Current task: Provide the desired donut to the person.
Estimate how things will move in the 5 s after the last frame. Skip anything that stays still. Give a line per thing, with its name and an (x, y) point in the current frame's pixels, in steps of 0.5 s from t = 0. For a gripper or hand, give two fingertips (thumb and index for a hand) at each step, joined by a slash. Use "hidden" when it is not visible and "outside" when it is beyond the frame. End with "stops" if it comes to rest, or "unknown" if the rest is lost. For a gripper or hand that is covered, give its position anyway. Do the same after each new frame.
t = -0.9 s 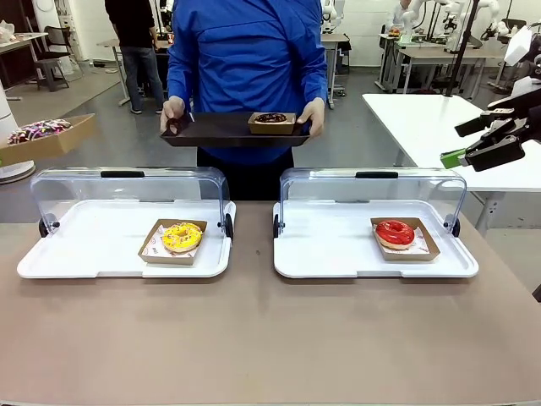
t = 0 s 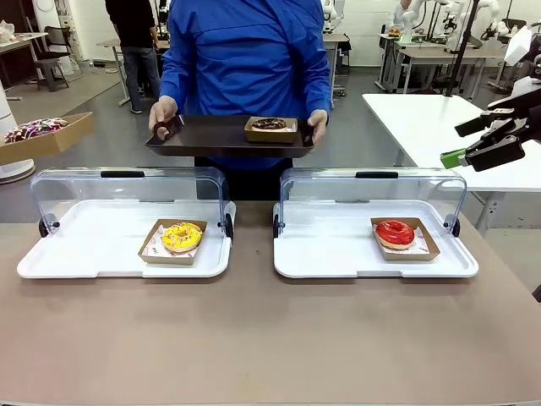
cardboard box with pink-and-white sprinkled donut: (41, 140) (41, 140) (41, 140) (41, 140) (68, 137) (153, 134) (199, 142) (208, 148) (211, 150) (210, 148) (210, 141)
cardboard box with chocolate donut: (271, 129) (283, 148) (283, 149) (282, 148) (282, 148) (282, 148) (282, 148) (282, 148) (281, 148) (281, 147) (277, 141)
dark serving tray: (231, 137) (239, 158) (239, 159) (238, 158) (238, 158) (238, 158) (238, 158) (238, 158) (238, 158) (238, 157) (236, 149)
human hand on the left: (161, 121)/(161, 137) (163, 140)/(161, 159) (163, 140)/(161, 159) (162, 140)/(161, 158) (163, 140)/(161, 158) (163, 140)/(161, 159) (162, 140)/(161, 159) (161, 140)/(161, 159) (161, 140)/(161, 159) (162, 139)/(161, 158) (164, 133)/(162, 151)
human hand on the right: (310, 124)/(314, 142) (326, 149)/(330, 162) (326, 150)/(330, 162) (325, 149)/(330, 162) (325, 149)/(330, 162) (325, 150)/(330, 162) (325, 150)/(330, 162) (325, 150)/(330, 162) (325, 150)/(330, 162) (324, 148)/(328, 160) (316, 141)/(322, 155)
robot's left gripper: outside outside outside outside (20, 157)/(21, 156) (130, 145)/(130, 145) (178, 153)/(178, 153) (185, 159)/(185, 159) (184, 162)/(189, 150) (178, 161)/(185, 145) (173, 163)/(183, 142)

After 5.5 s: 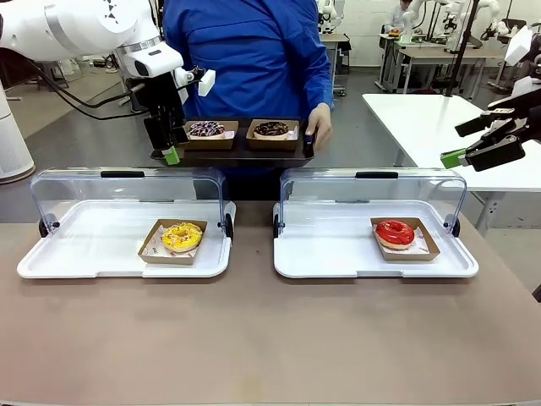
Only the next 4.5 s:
cardboard box with pink-and-white sprinkled donut: (210, 134) (290, 138) (370, 142) (434, 145) hidden hidden (458, 156) stops
cardboard box with chocolate donut: (273, 134) (324, 132) (375, 130) (419, 130) (432, 137) hidden (439, 140) stops
dark serving tray: (233, 142) (302, 142) (370, 141) (428, 143) (448, 151) (456, 153) stops
human hand on the left: (166, 127)/(163, 144) (263, 138)/(258, 152) (359, 150)/(353, 159) (441, 158)/(435, 166) (459, 150)/(461, 168) (467, 148)/(471, 170) (432, 155)/(437, 170) (323, 182)/(318, 195) (322, 184)/(317, 198) (356, 194)/(350, 205)
human hand on the right: (309, 134)/(315, 149) (343, 128)/(352, 138) (378, 122)/(388, 127) (408, 118)/(419, 119) (419, 123)/(428, 123) (427, 120)/(437, 121) (433, 114)/(443, 115) (372, 162)/(373, 168) (369, 161)/(370, 167) outside
robot's left gripper: (175, 163)/(185, 144) (175, 163)/(185, 143) (175, 163)/(185, 143) (147, 157)/(155, 139) (51, 176)/(53, 158) (26, 208)/(21, 187) (18, 199)/(8, 177) (26, 193)/(14, 169) stops

